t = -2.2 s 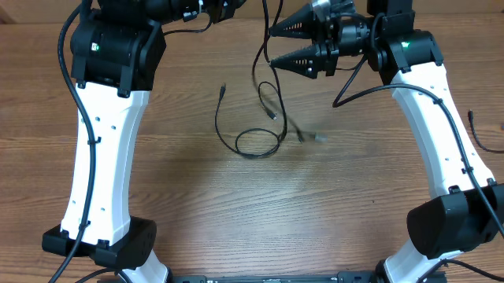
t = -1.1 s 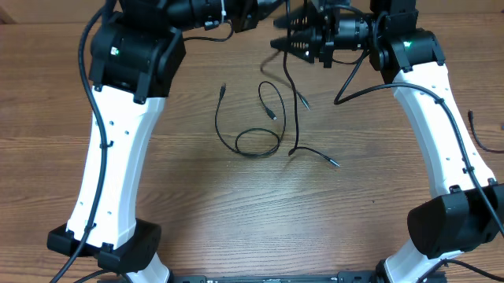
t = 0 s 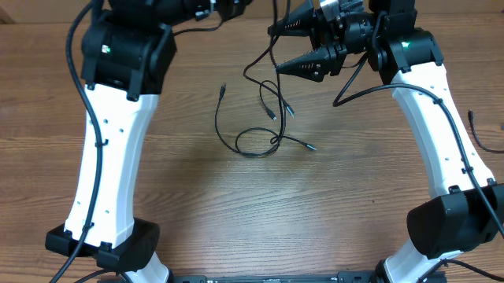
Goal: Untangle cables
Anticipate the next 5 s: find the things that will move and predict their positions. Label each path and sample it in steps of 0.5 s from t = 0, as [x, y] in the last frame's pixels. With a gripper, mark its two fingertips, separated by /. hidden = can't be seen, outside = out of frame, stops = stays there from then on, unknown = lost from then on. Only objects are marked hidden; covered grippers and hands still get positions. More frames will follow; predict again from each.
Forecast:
black cable with silver plugs: [274, 82] [272, 81] [272, 74] [281, 75] [310, 74] [389, 112] [474, 162] stops
robot's left gripper: outside outside outside outside outside [308, 1]/outside [306, 21]/[315, 10] [305, 35]/[314, 26] [266, 59]/[273, 52] [245, 91]/[253, 87] [244, 90]/[248, 88]
robot's right gripper: [279, 68]/[270, 35] [274, 50]/[274, 50] [273, 69]/[264, 30] [263, 48]/[262, 31] [291, 16]/[291, 16] outside outside outside [371, 51]/[399, 40] [300, 87]/[331, 78] [275, 126]/[310, 134]

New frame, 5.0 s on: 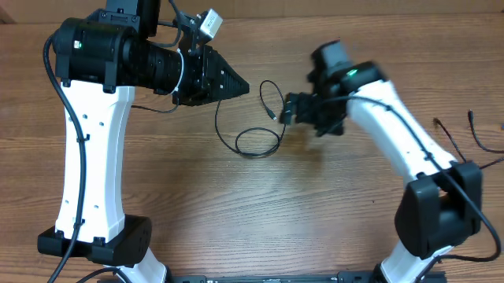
black cable with silver plugs: [474, 159] [474, 159] [474, 159] [474, 159] [474, 159] [474, 159] [475, 157] [475, 156] [476, 156] [481, 145] hidden
thin black USB cable: [254, 124] [254, 124] [254, 124] [303, 103] [353, 83] [428, 68] hidden hidden hidden hidden hidden
robot's left gripper: [244, 90]/[248, 88] [242, 90]/[248, 88] [242, 90]/[248, 88] [241, 91]/[248, 88] [232, 92]/[247, 86] [238, 78]/[257, 71] [268, 71]/[287, 66] [266, 80]/[287, 73] [264, 79]/[289, 71] [246, 70]/[270, 59] [247, 72]/[271, 60]
robot's right gripper: [279, 124]/[314, 131] [257, 141]/[282, 156] [254, 140]/[274, 157] [250, 137]/[250, 137] [329, 64]/[329, 64] [480, 62]/[480, 62] outside [502, 66]/outside [460, 114]/[493, 106] [460, 143]/[461, 143] outside

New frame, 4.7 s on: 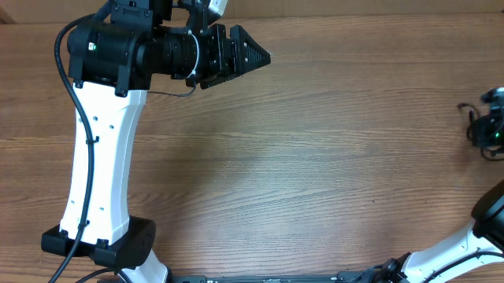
black cable with silver plugs: [485, 138] hidden hidden [497, 136] hidden [497, 136] stops
robot's left gripper: [246, 70]/[270, 59] [256, 76]/[280, 65] [260, 76]/[285, 64] [231, 44]/[247, 34] [160, 82]/[161, 82] [136, 140]/[137, 140] [150, 142]/[156, 141] [160, 125]/[196, 127] [190, 130]/[213, 135] [189, 132]/[210, 129] [169, 143]/[210, 173]
robot's right gripper: [480, 123]/[480, 123] outside outside outside [389, 50]/[437, 32] [350, 122]/[399, 99] [376, 100]/[430, 93] [365, 99]/[415, 94] [352, 109]/[395, 102] [349, 113]/[391, 106] [349, 113]/[391, 106]

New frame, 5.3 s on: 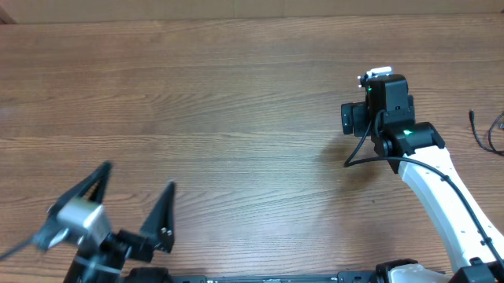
robot's left gripper: [115, 161]/[173, 179] [64, 169]/[136, 169] [96, 152]/[159, 157] [105, 157]/[165, 160] [119, 152]/[170, 157] [115, 162]/[161, 161] [117, 168]/[162, 166] stops
robot's right gripper: [349, 113]/[391, 106] [349, 113]/[391, 106] [349, 113]/[391, 106] [349, 113]/[391, 106] [349, 113]/[391, 106] [349, 113]/[391, 106] [349, 113]/[391, 106] [349, 113]/[391, 106] [349, 113]/[391, 106] [349, 113]/[391, 106] [361, 69]/[411, 63]

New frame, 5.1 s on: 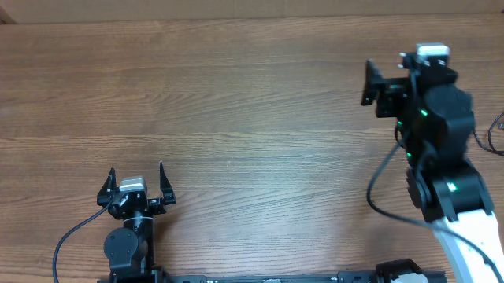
robot's right gripper: [372, 67]/[426, 62] [389, 122]/[435, 129] [384, 139]/[425, 145] [386, 148]/[428, 154] [373, 154]/[415, 156] [366, 158]/[410, 156] [365, 158]/[409, 156] [373, 157]/[417, 158] [365, 159]/[409, 156] stops

